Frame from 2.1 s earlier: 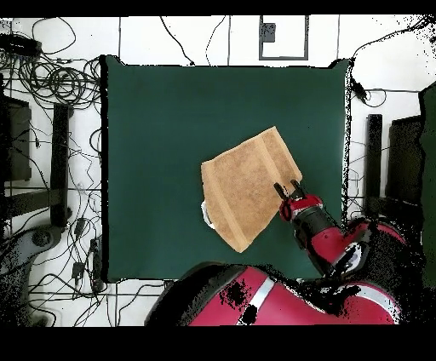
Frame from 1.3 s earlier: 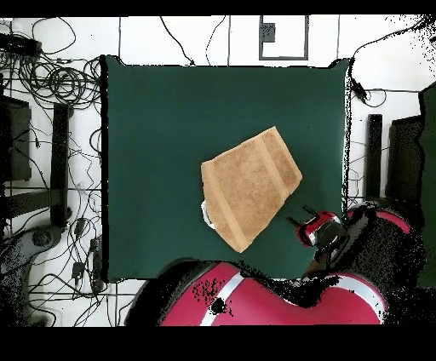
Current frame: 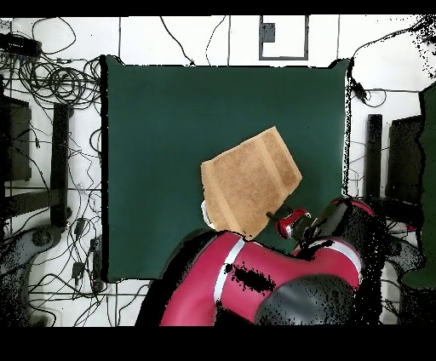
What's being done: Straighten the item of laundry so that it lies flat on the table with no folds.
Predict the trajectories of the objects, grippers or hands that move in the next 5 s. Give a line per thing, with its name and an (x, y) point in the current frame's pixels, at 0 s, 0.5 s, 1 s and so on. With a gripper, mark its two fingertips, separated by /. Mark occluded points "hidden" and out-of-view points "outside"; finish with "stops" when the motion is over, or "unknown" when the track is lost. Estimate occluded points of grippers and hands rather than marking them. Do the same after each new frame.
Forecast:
tan towel: (249, 187) (249, 186) (249, 185) (248, 185) (246, 198) (253, 224) (257, 233) stops
red robot gripper: (267, 214)/(282, 204) (268, 208)/(282, 201) (274, 201)/(280, 200) (275, 200)/(279, 200) (262, 219)/(266, 218) (262, 245)/(266, 243) (268, 258)/(272, 255) (270, 269)/(278, 257) (280, 255)/(286, 244) (292, 236)/(296, 228) (286, 222)/(294, 218)

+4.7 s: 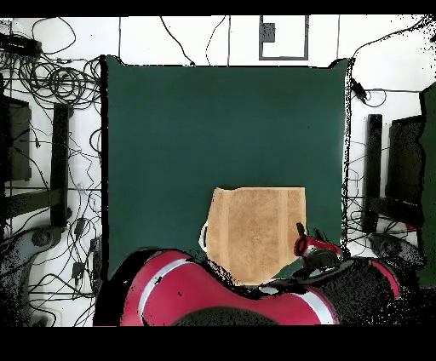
red robot gripper: (296, 230)/(299, 223) (280, 216)/(291, 214) (266, 207)/(280, 207) (252, 209)/(266, 207) (243, 212)/(258, 210) (238, 211)/(253, 210) (234, 207)/(249, 205) (224, 204)/(238, 204) (217, 202)/(231, 202) (222, 196)/(236, 196) (240, 189)/(256, 188)

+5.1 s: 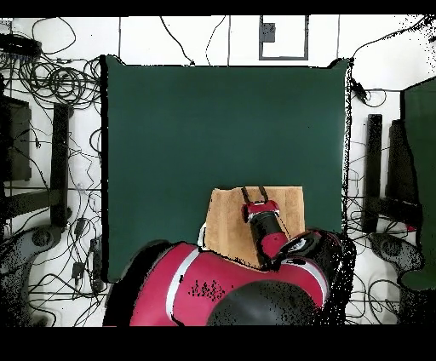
tan towel: (255, 232) (255, 232) (255, 232) (255, 232) (256, 229) (257, 224) stops
red robot gripper: (244, 187)/(261, 187) (252, 194)/(269, 189) (248, 210)/(262, 201) (248, 211)/(262, 202) (249, 205)/(263, 198) (249, 196)/(265, 193) stops

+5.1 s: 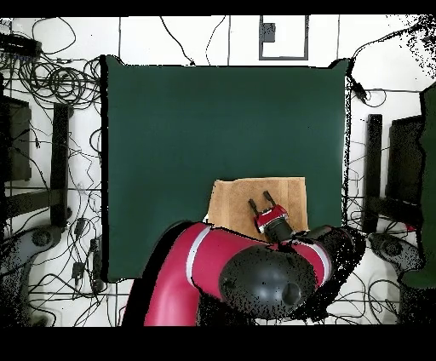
red robot gripper: (250, 199)/(265, 191) (261, 189)/(277, 182) (263, 191)/(279, 182) (253, 203)/(267, 192) (248, 216)/(260, 205) (254, 227)/(265, 217) (263, 235)/(274, 223) (276, 247)/(286, 234) (305, 262)/(314, 250) (318, 265)/(328, 253) (330, 252)/(342, 242)

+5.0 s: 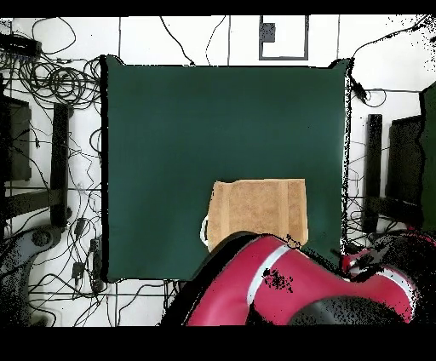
red robot gripper: (332, 250)/(344, 240) (327, 239)/(341, 230) (319, 232)/(334, 221) (307, 226)/(322, 213) (299, 231)/(315, 219) (287, 246)/(298, 233) (283, 258)/(293, 245) (284, 263)/(294, 249) (288, 265)/(298, 251) (297, 264)/(306, 251) (305, 264)/(315, 250)

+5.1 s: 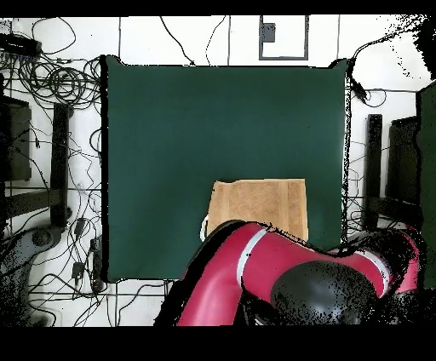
red robot gripper: (306, 264)/(315, 250) (307, 261)/(315, 248) (304, 257)/(312, 245) (302, 254)/(310, 242) (300, 251)/(307, 241) (296, 251)/(304, 240) (292, 251)/(300, 240) (290, 250)/(299, 240) (292, 245)/(298, 237) (295, 240)/(299, 236) (296, 239)/(299, 236)

